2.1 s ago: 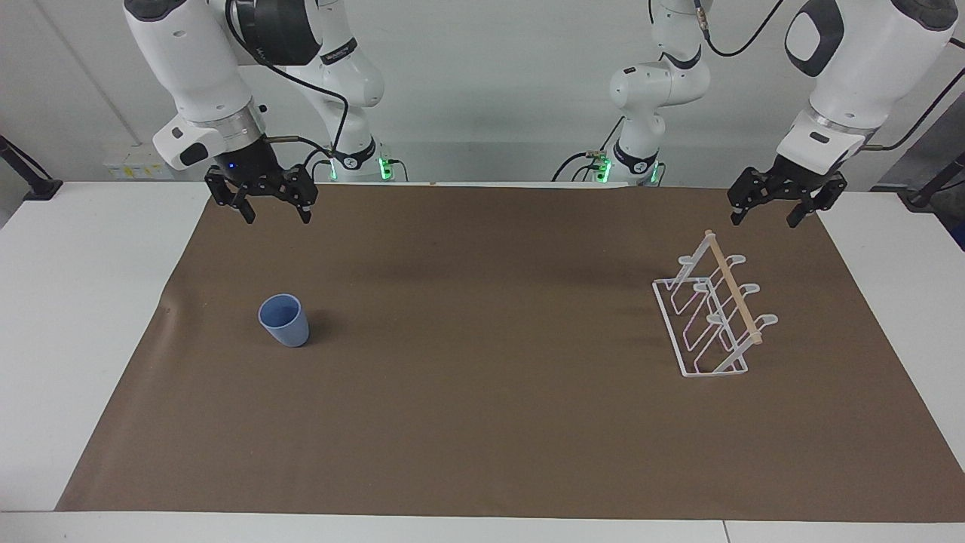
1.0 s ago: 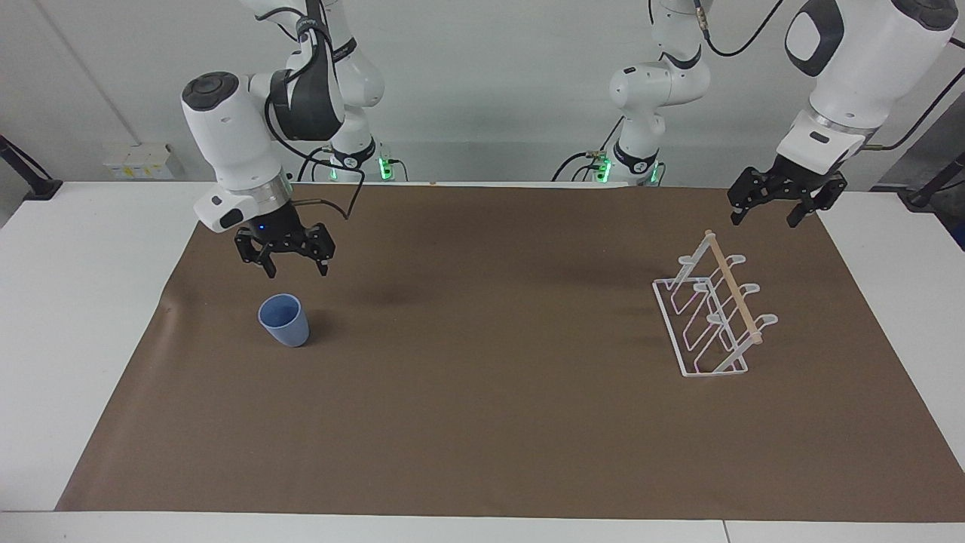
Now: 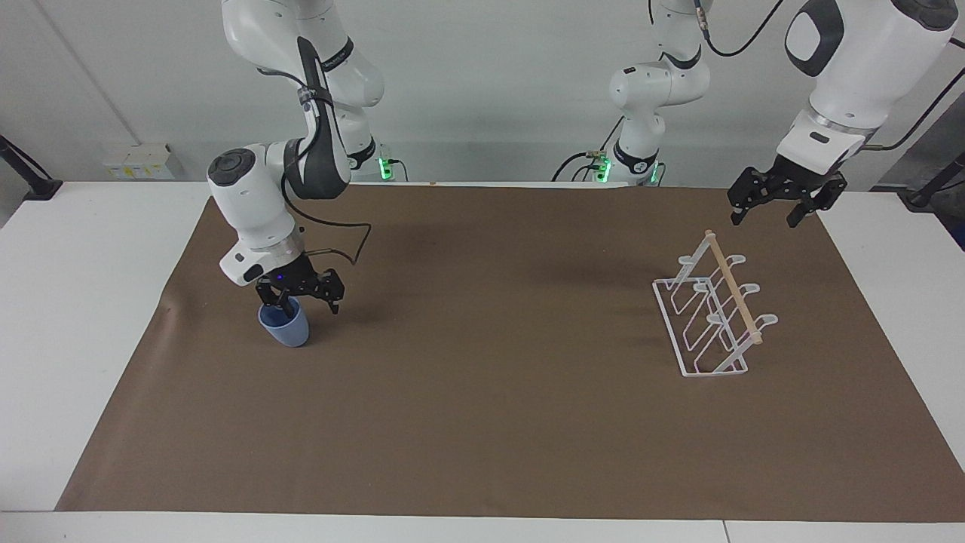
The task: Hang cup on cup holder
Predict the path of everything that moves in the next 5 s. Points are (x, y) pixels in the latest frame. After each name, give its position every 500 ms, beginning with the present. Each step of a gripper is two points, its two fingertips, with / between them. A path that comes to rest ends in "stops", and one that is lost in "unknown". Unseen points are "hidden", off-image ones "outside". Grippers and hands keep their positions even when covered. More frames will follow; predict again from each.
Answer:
blue cup: (284, 320) (286, 322) (293, 324) (314, 313) (375, 285) (469, 253) (569, 216) (615, 194) (629, 185) stops
robot's left gripper: (738, 221)/(790, 223) (738, 221)/(790, 223) (738, 221)/(790, 223) (738, 221)/(790, 223) (738, 221)/(790, 223) (733, 214)/(784, 215) (713, 207)/(742, 196) (705, 219)/(696, 190) (708, 209)/(686, 177) (673, 201)/(658, 170) (650, 198)/(640, 168)
robot's right gripper: (293, 316)/(335, 312) (306, 318)/(321, 317) (308, 318)/(311, 318) (334, 307)/(337, 306) (387, 266)/(390, 265) (479, 233)/(482, 231) (570, 193)/(573, 191) (616, 167)/(619, 165) (628, 161)/(630, 159) stops

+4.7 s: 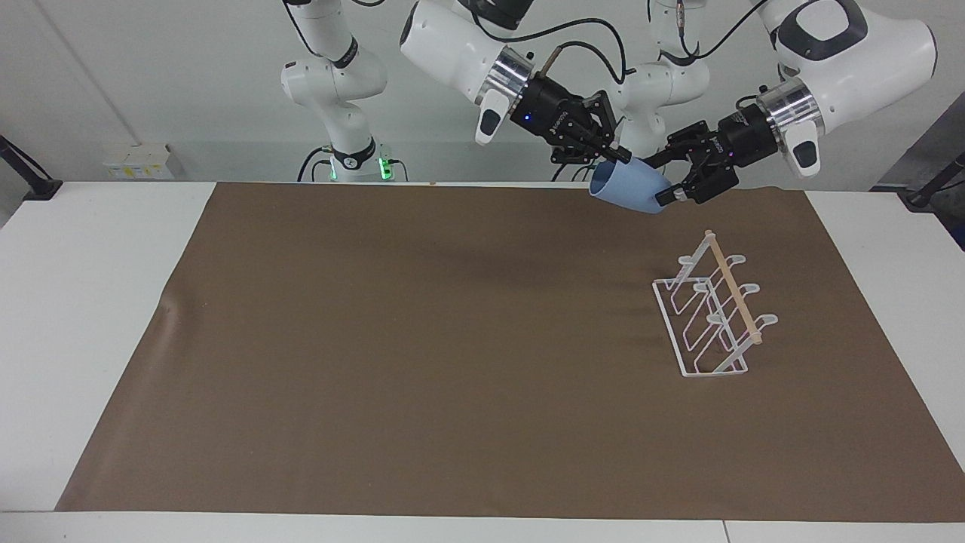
blue cup: (630, 184) (635, 183) (635, 184) (633, 186) (633, 186) (639, 190) (666, 220) (706, 249) (727, 295) (734, 307) (727, 308)
robot's left gripper: (661, 199)/(649, 168) (651, 199)/(640, 169) (656, 201)/(644, 171) (654, 208)/(644, 186) (653, 208)/(644, 187) (660, 214)/(653, 193) (684, 236)/(683, 215) (724, 260)/(732, 238) (746, 309)/(755, 284) (752, 318)/(763, 292) (740, 320)/(753, 294)
robot's right gripper: (628, 161)/(630, 159) (632, 161)/(634, 159) (632, 162)/(634, 159) (631, 163)/(633, 161) (630, 164)/(633, 161) (615, 173)/(640, 150) (587, 197)/(622, 169) (510, 234)/(548, 211) (420, 227)/(459, 213) (353, 209)/(396, 204) (311, 195)/(355, 195)

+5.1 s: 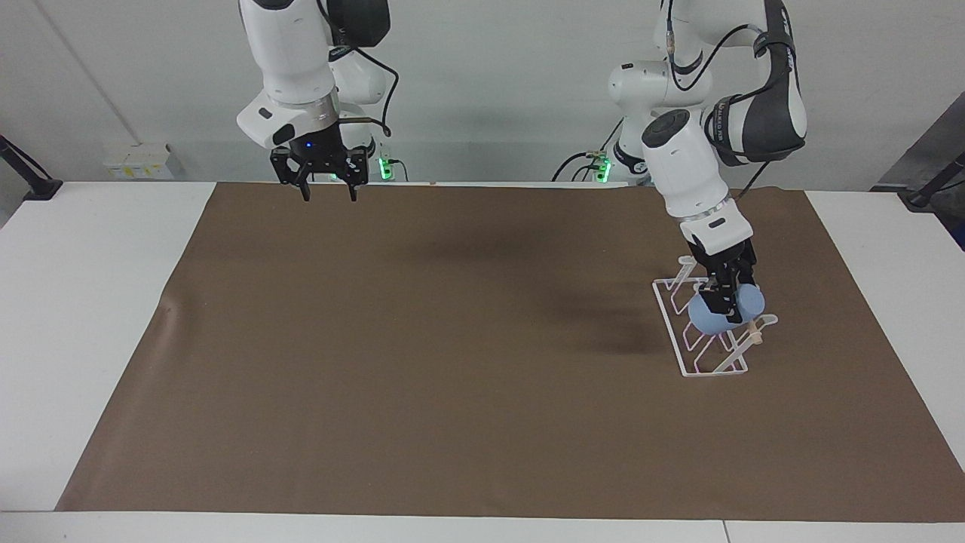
blue cup: (725, 308) (718, 311) (701, 332) stops
robot's left gripper: (738, 320)/(751, 294) (728, 320)/(742, 295) (720, 325)/(741, 293) (694, 321)/(727, 296) (685, 296)/(730, 282) (699, 246)/(750, 237) (733, 215)/(787, 211) (737, 215)/(789, 211) stops

